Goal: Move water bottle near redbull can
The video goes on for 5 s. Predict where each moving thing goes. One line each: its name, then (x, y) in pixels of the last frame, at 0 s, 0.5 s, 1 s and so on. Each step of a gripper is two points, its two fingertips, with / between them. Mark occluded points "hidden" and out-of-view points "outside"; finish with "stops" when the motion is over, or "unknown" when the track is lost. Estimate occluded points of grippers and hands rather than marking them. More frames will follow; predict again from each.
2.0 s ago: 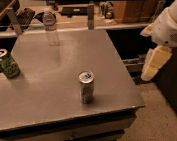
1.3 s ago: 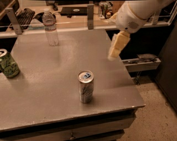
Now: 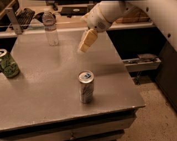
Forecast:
clear plastic water bottle: (51, 28) (51, 28) (51, 28) (51, 28) (51, 28) (51, 28) (53, 27) (55, 27) (57, 36) (69, 45) (79, 54)
robot gripper: (80, 52)/(81, 20) (75, 51)/(78, 18) (65, 45)/(71, 13) (55, 39)/(63, 10) (48, 37)/(56, 11) (44, 36)/(51, 15) (46, 32)/(52, 18) (50, 31)/(54, 21) (53, 41)/(57, 27) (66, 52)/(69, 35) (77, 61)/(79, 43)

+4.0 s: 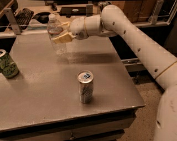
clear plastic water bottle: (57, 36) (69, 45) (79, 54) (85, 59) (85, 58) (100, 47) (105, 43) (102, 44) (93, 48) (87, 51) (86, 54)
robot gripper: (53, 41)/(57, 27) (66, 52)/(69, 35) (77, 61)/(79, 43) (84, 66)/(85, 48) (84, 65)/(85, 47) (99, 55)/(101, 37) (105, 51)/(106, 33) (104, 52)/(102, 34) (96, 55)/(92, 37) (90, 58)/(85, 41) (89, 61)/(84, 44)

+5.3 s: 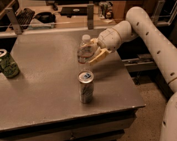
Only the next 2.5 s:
robot gripper: (89, 63)/(84, 46) (90, 66)/(83, 47) (90, 69)/(83, 48) (96, 71)/(86, 47) (113, 74)/(94, 43) (124, 75)/(100, 41)

